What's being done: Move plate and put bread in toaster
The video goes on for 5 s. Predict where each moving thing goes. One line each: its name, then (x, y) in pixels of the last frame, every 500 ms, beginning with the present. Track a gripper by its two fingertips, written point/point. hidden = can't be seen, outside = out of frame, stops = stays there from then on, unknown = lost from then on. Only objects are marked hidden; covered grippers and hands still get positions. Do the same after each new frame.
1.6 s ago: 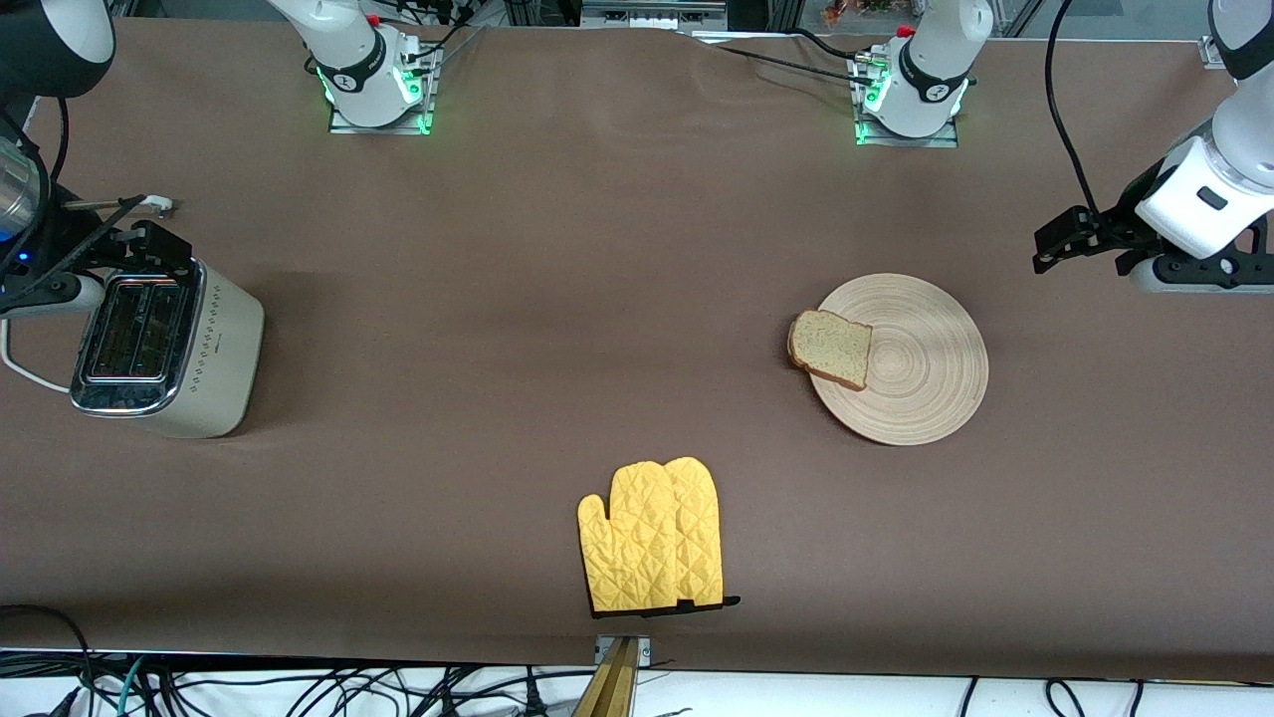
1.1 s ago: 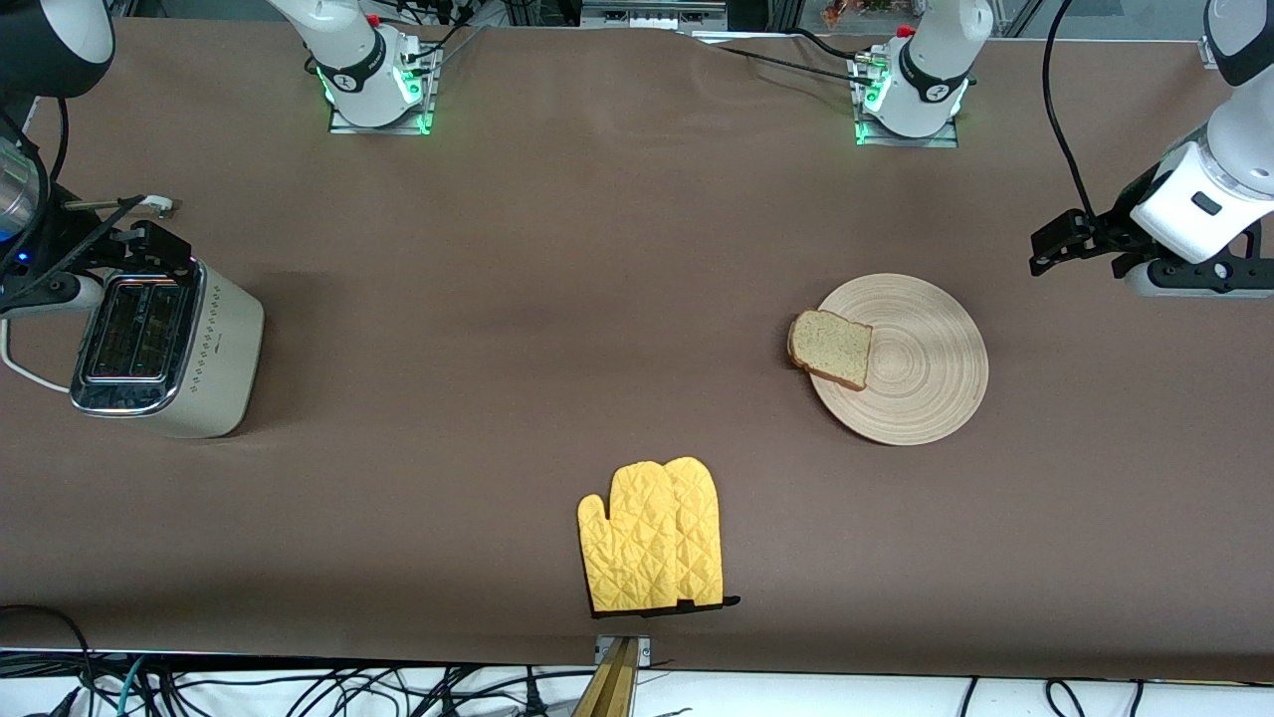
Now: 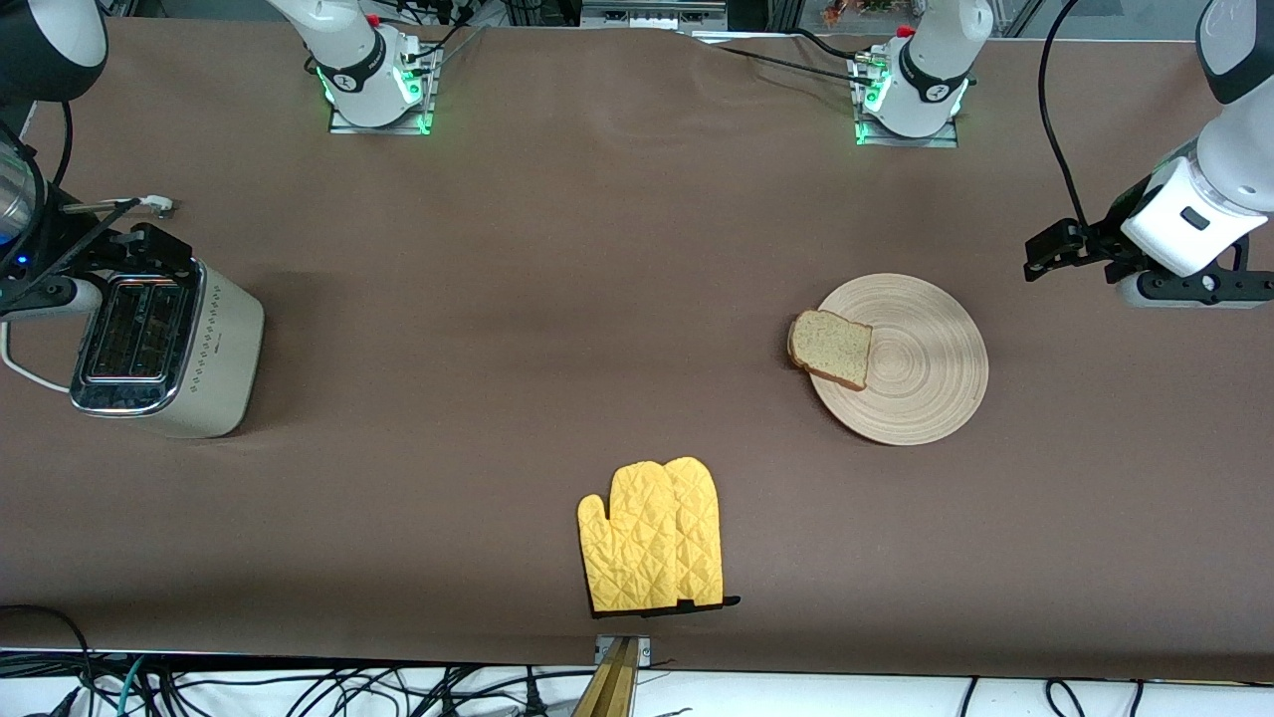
round wooden plate: (898, 358) (898, 358) (898, 358) (898, 358) (898, 358) (898, 358) (898, 358) (898, 358) (899, 359) (877, 356) (821, 343)
slice of bread: (830, 349) (830, 349) (830, 349) (830, 349) (830, 349) (830, 349) (830, 349) (830, 349) (833, 354) (811, 356) (750, 341)
robot's left gripper: (1030, 273)/(1103, 275) (1029, 273)/(1103, 275) (1030, 274)/(1103, 275) (1029, 275)/(1103, 276) (1064, 287)/(1129, 286) (1100, 316)/(1131, 325) (1034, 336)/(1038, 348) (969, 339)/(966, 349) (959, 346)/(958, 349) (962, 349)/(962, 350) (887, 347)/(888, 349)

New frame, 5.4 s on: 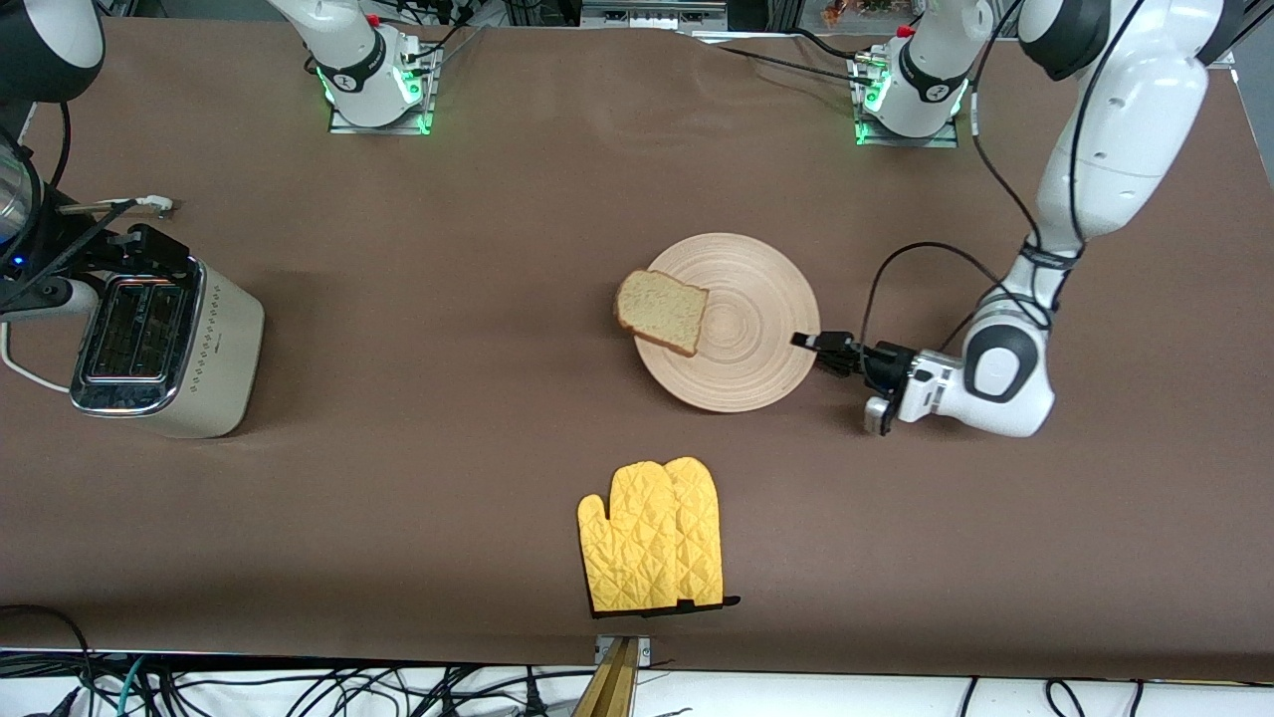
round wooden plate: (727, 323) (685, 334) stops
slice of bread: (661, 311) (625, 328) (625, 335) (625, 335) (625, 335) (625, 335) (625, 335) (626, 335) (630, 335) (624, 339) (530, 344)
robot's left gripper: (796, 336)/(796, 338) (748, 345)/(749, 346) (744, 337)/(749, 348) (827, 344)/(842, 371) (960, 328)/(992, 367) (1041, 270)/(1101, 314) (1081, 279)/(1156, 310) (1066, 286)/(1144, 293) (1064, 279)/(1140, 281) (1036, 277)/(1112, 278) (1033, 279)/(1108, 278)
robot's right gripper: (105, 290)/(185, 282) (115, 297)/(194, 289) (168, 312)/(239, 301) (311, 320)/(367, 315) (432, 345)/(480, 341) (512, 340)/(555, 340) (552, 345)/(595, 345) (569, 344)/(607, 344) (591, 341)/(600, 341) (601, 344)/(604, 344) (500, 353)/(504, 352)

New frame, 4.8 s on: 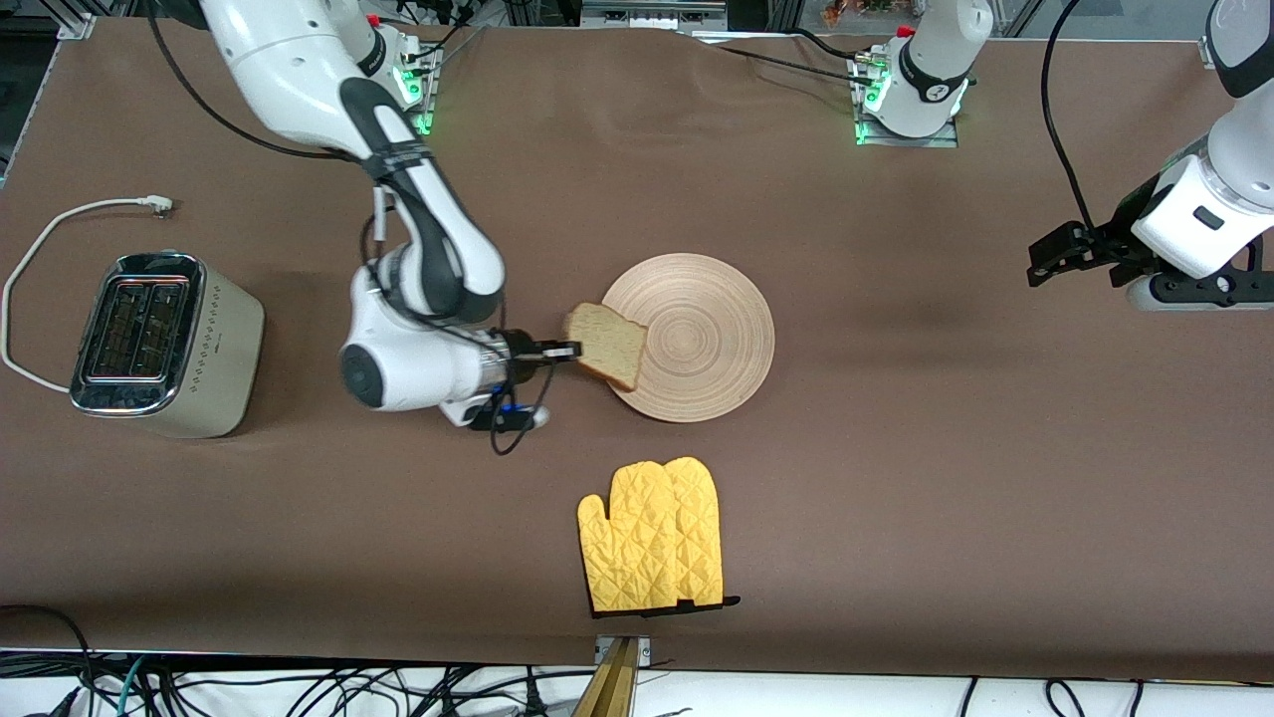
slice of bread: (605, 345) (427, 342) (261, 328) (132, 293) (79, 289) (65, 298) (72, 312) (82, 326) (100, 334) (114, 336) (115, 337)
robot's left gripper: (1033, 278)/(1108, 278) (1034, 278)/(1109, 277) (1036, 277)/(1111, 276) (1036, 277)/(1111, 276) (1038, 277)/(1113, 276) (1039, 277)/(1114, 276) (1043, 271)/(1119, 270) (1043, 270)/(1119, 268) (1048, 271)/(1124, 268) (1051, 271)/(1127, 268) (1063, 272)/(1139, 268)
robot's right gripper: (574, 348)/(577, 347) (388, 354)/(392, 354) (200, 332)/(206, 332) (84, 294)/(90, 294) (27, 288)/(34, 288) (9, 303)/(16, 302) (1, 310)/(8, 310) (23, 336)/(30, 335) (58, 351)/(65, 350) (38, 358)/(100, 356) (54, 379)/(128, 374)

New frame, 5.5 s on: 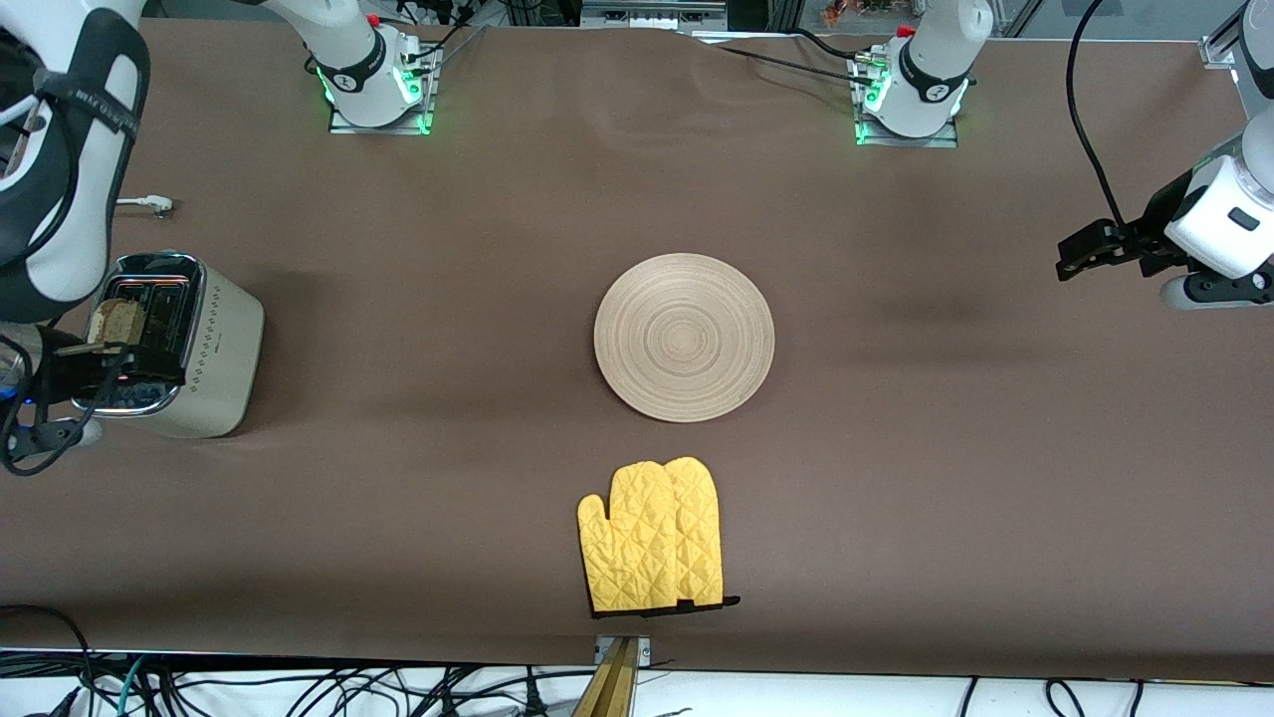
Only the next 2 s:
robot's right gripper: (106, 390)/(180, 376) (107, 387)/(189, 358) (69, 334)/(160, 305) (69, 302)/(152, 293) (79, 293)/(159, 288)

